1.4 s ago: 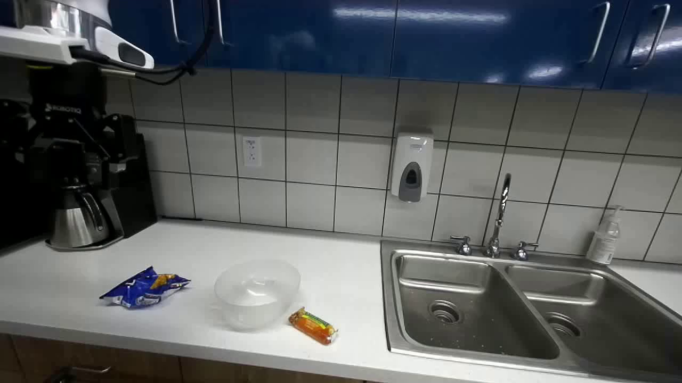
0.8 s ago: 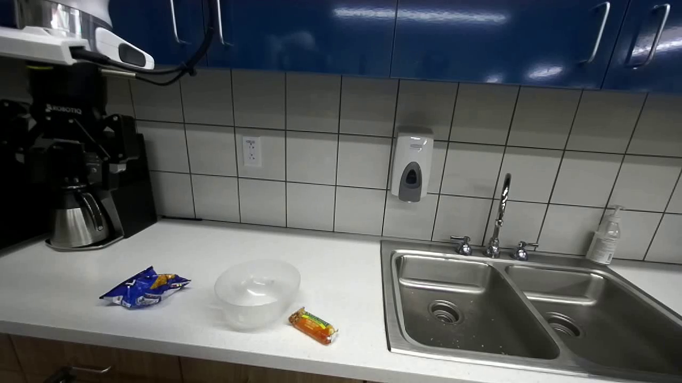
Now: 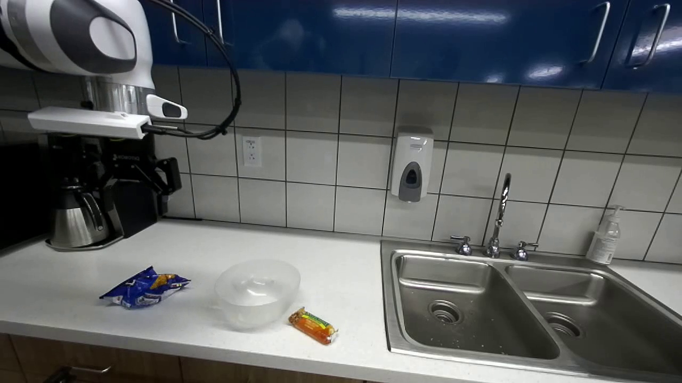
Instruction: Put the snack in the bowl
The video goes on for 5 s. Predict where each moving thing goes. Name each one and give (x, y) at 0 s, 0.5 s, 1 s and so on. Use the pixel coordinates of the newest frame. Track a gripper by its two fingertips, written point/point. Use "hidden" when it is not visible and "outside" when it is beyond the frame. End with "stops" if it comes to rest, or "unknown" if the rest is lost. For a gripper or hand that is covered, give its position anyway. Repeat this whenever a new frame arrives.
blue snack bag: (144, 288) (144, 288) (144, 288) (144, 288) (144, 288) (144, 288) (144, 288) (147, 289) (152, 288) (153, 283) (157, 268)
gripper: (161, 213)/(110, 211) (165, 225)/(120, 223) (159, 242)/(120, 239) (154, 257)/(119, 255) (156, 264)/(124, 262) (161, 273)/(131, 271) (160, 280)/(131, 278) (161, 284)/(134, 282) (155, 284)/(145, 283) (151, 275)/(151, 275) (156, 264)/(156, 264)

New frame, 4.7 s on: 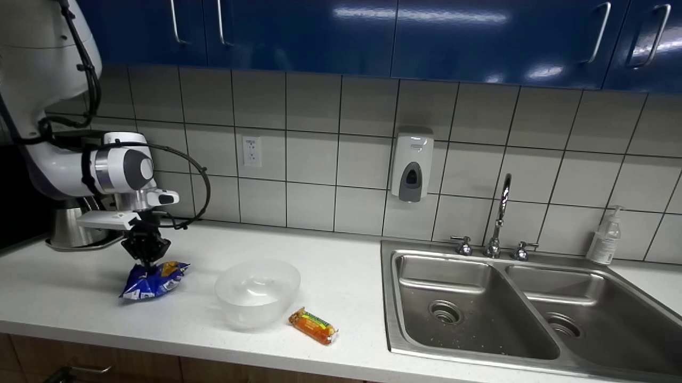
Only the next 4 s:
blue snack bag: (153, 281) (159, 261) (182, 249) (207, 244) (233, 262) (247, 283) (250, 295) stops
gripper: (152, 274)/(152, 274) (158, 255)/(157, 255) (174, 230)/(174, 230) (207, 234)/(206, 234) (233, 253)/(232, 253) (247, 276)/(247, 276) (255, 278)/(244, 277) (253, 228)/(222, 229) (220, 217)/(181, 218)

